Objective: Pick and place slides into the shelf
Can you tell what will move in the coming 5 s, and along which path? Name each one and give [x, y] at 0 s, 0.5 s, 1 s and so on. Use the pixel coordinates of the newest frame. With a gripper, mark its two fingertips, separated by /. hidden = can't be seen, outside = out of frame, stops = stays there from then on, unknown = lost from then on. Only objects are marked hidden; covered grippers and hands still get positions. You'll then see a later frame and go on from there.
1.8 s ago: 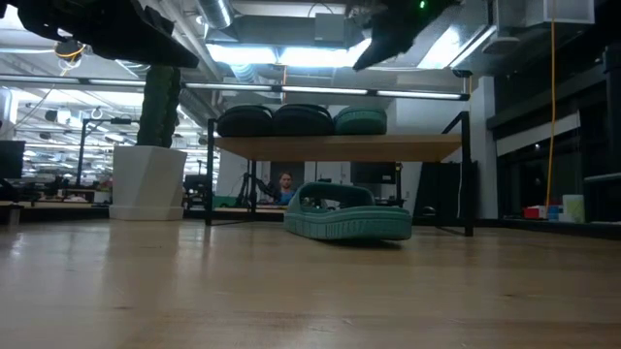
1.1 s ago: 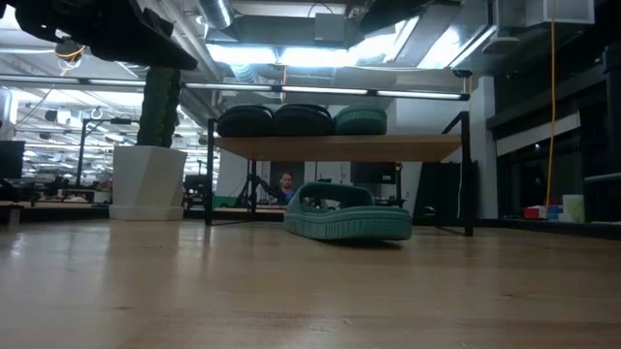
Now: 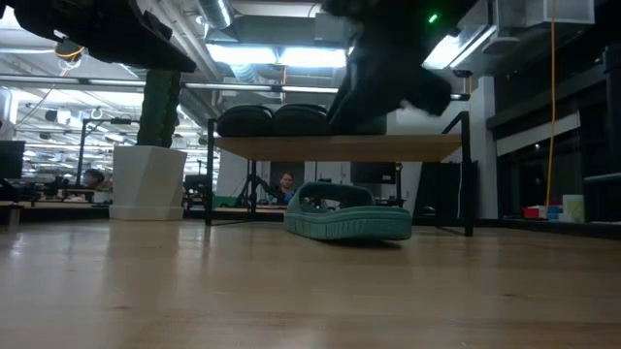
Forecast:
green slide sandal: [345, 213] [345, 213] [345, 213] [345, 213] [345, 213] [345, 213] [345, 213] [343, 210] [330, 169] [358, 98] [377, 59]
robot's right gripper: [328, 143]/[327, 134] [321, 166]/[322, 157] [328, 185]/[329, 176] [327, 197]/[327, 187] [326, 199]/[327, 190] [324, 210]/[325, 200] [324, 209]/[325, 200] [324, 205]/[325, 203] [316, 170]/[317, 169] [331, 104]/[331, 103] [351, 61]/[351, 60]

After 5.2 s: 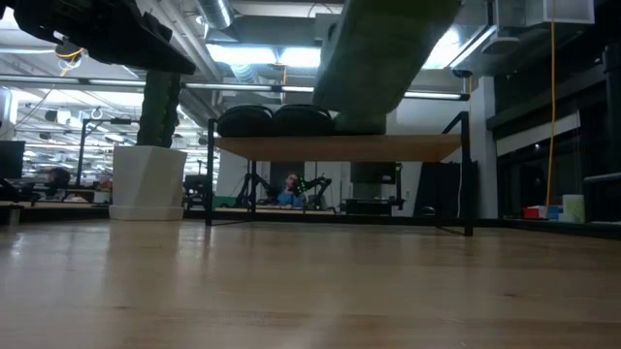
green slide sandal: [382, 51] [384, 44] [382, 41] [385, 39] [393, 40] [402, 42] [421, 89] [421, 110] [412, 116] stops
robot's right gripper: [359, 48]/[359, 48] [372, 32]/[372, 32] [370, 28]/[370, 28] [368, 23]/[369, 22] [376, 35]/[376, 34] [394, 40]/[394, 40] [411, 82]/[411, 82] [405, 110]/[404, 109] [396, 112]/[396, 112] [399, 115]/[398, 114] [399, 117]/[397, 114]

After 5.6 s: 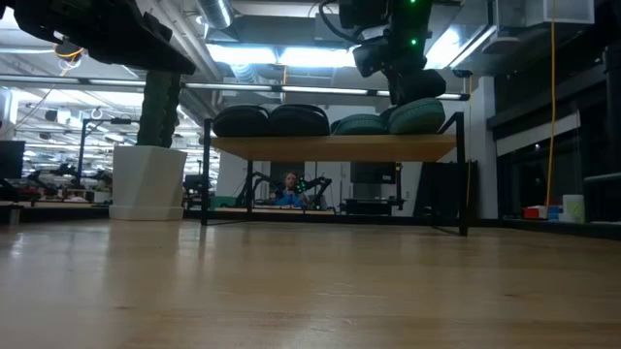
robot's right gripper: [401, 120]/[395, 110] [398, 117]/[391, 104] [372, 83]/[370, 76] [359, 75]/[357, 75] [365, 119]/[361, 113] [358, 128]/[355, 119] [356, 139]/[352, 128] [356, 134]/[355, 132] [347, 130]/[347, 130] [344, 128]/[344, 128] [344, 131]/[343, 125]

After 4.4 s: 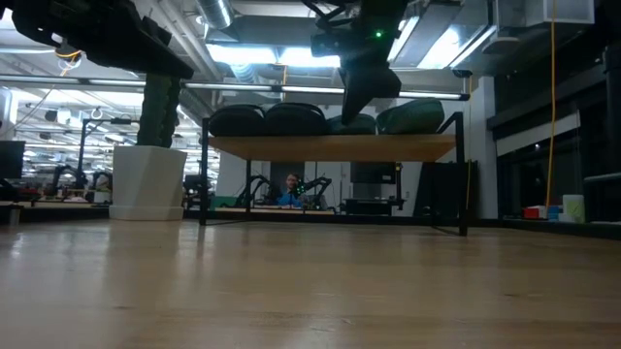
robot's right gripper: [344, 128]/[344, 127] [344, 131]/[343, 125] [344, 131]/[343, 124] [346, 93]/[345, 88] [378, 80]/[375, 76] [392, 104]/[389, 99] [396, 107]/[394, 104] [398, 109]/[397, 106] [399, 109]/[398, 106] [400, 112]/[398, 108] [406, 123]/[404, 118]

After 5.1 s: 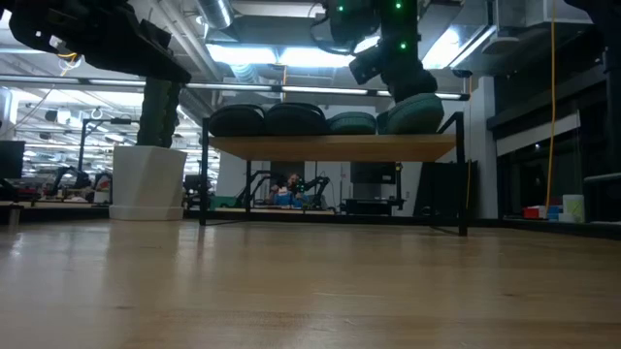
robot's left gripper: [188, 79]/[188, 79] [188, 79]/[188, 79] [188, 79]/[188, 79] [188, 79]/[188, 79] [203, 46]/[203, 46] [184, 21]/[184, 21] [183, 7]/[183, 7] [173, 38]/[173, 38] [163, 69]/[163, 69] stops
robot's right gripper: [406, 125]/[403, 121] [398, 123]/[398, 122] [392, 115]/[392, 112] [381, 77]/[381, 76] [379, 34]/[379, 34] [376, 63]/[376, 63] [410, 30]/[409, 31] [441, 49]/[441, 49] [475, 22]/[475, 22] [505, 27]/[504, 27] [502, 73]/[502, 73]

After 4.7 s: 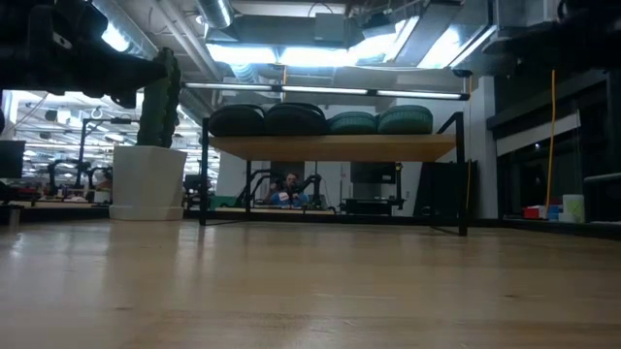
robot's right gripper: [503, 49]/[503, 49] [511, 64]/[511, 64] [541, 47]/[541, 47] [576, 21]/[576, 21] [569, 3]/[565, 5] [509, 68]/[506, 69] [512, 71]/[509, 72] stops

